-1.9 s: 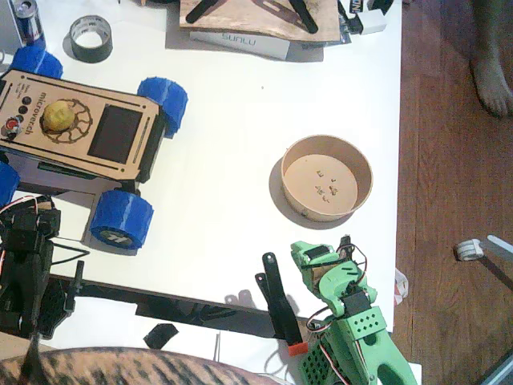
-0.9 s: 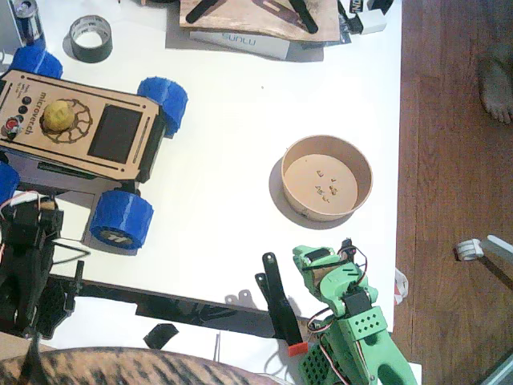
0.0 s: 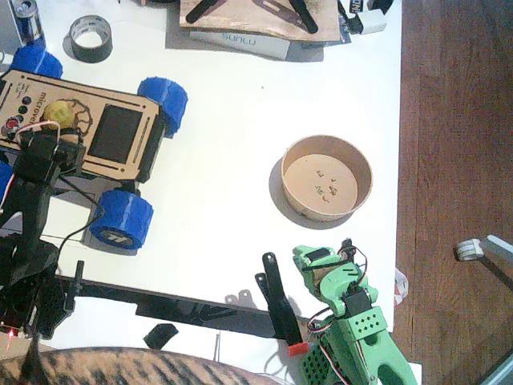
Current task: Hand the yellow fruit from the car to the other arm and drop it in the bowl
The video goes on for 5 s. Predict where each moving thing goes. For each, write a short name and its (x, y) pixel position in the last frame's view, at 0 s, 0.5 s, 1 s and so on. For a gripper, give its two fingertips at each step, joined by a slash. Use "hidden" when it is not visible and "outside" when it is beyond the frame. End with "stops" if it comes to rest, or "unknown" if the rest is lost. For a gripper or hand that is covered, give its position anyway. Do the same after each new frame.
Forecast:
yellow fruit: (59, 115) (59, 115) (59, 115) (59, 115) (59, 115) (59, 113) (59, 111) hidden hidden hidden (68, 125)
left gripper: (69, 149)/(61, 148) (74, 132)/(56, 127) (56, 124)/(37, 120) (55, 113)/(30, 110) (55, 108)/(29, 105) (58, 105)/(32, 103) (63, 105)/(38, 102) (70, 111)/(47, 101) (76, 117)/(57, 100) (78, 120)/(60, 99) (71, 115)/(53, 98)

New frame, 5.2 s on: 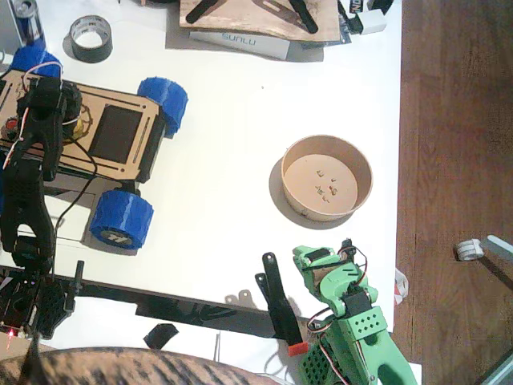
left gripper: (67, 112)/(48, 98) (66, 114)/(46, 99) (66, 114)/(42, 107) (66, 114)/(38, 115) (66, 114)/(38, 117) (67, 125)/(44, 113) (66, 127)/(45, 111) (60, 126)/(40, 111) (53, 125)/(34, 111) stops

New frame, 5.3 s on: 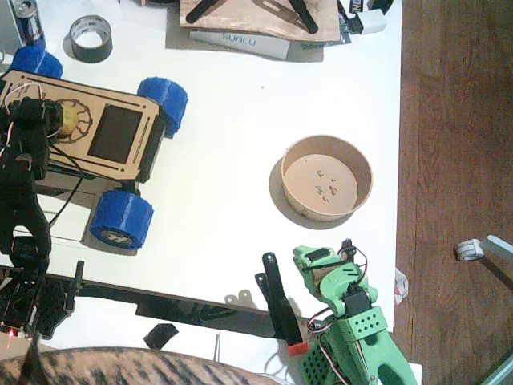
yellow fruit: (63, 120) hidden hidden hidden hidden (77, 121) (130, 138) (177, 228) (195, 267) stops
left gripper: (51, 127)/(32, 112) (56, 127)/(38, 110) (61, 128)/(44, 108) (66, 128)/(50, 106) (65, 129)/(52, 106) (74, 130)/(64, 107) (127, 151)/(125, 123) (178, 242)/(181, 212) (198, 280)/(202, 250) stops
right gripper: (294, 249)/(295, 257) (294, 249)/(295, 257) (294, 249)/(295, 257) (294, 249)/(295, 257) (294, 249)/(295, 257) (294, 249)/(294, 256) (292, 246)/(294, 253) (288, 236)/(292, 243) (266, 246)/(271, 252) (233, 274)/(246, 268) (206, 284)/(227, 268)

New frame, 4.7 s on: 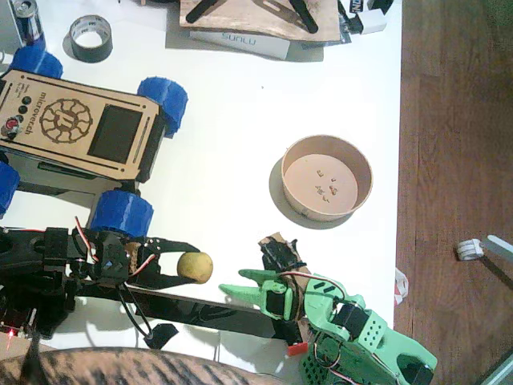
yellow fruit: (195, 268) (196, 268) (196, 269) (197, 269) (197, 267) (198, 265) (204, 261) (249, 182) (300, 133) (330, 133) (332, 136)
brown paper bowl: (326, 177) (326, 177) (326, 177) (326, 177) (326, 177) (326, 177) (326, 177) (326, 177) (326, 177) (326, 177) (327, 166)
left gripper: (197, 281)/(201, 251) (197, 281)/(201, 252) (198, 282)/(202, 252) (198, 282)/(202, 251) (199, 284)/(202, 248) (200, 285)/(202, 245) (198, 282)/(198, 236) (184, 258)/(180, 217) (140, 218)/(134, 187) (87, 193)/(85, 173) (78, 199)/(75, 188)
right gripper: (220, 286)/(239, 272) (196, 281)/(216, 269) (184, 275)/(202, 268) (183, 271)/(200, 266) (184, 269)/(199, 265) (185, 266)/(199, 264) (193, 259)/(205, 260) (243, 174)/(250, 186) (303, 120)/(300, 141) (337, 120)/(328, 142) (346, 121)/(333, 152)

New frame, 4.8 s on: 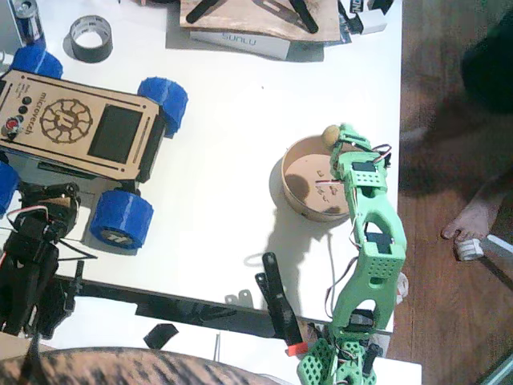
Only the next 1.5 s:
brown paper bowl: (326, 177) (327, 153) (329, 147) (329, 147)
right gripper: (343, 124)/(333, 146) (343, 126)/(329, 160) (318, 169)/(314, 183) (307, 215)/(305, 224)

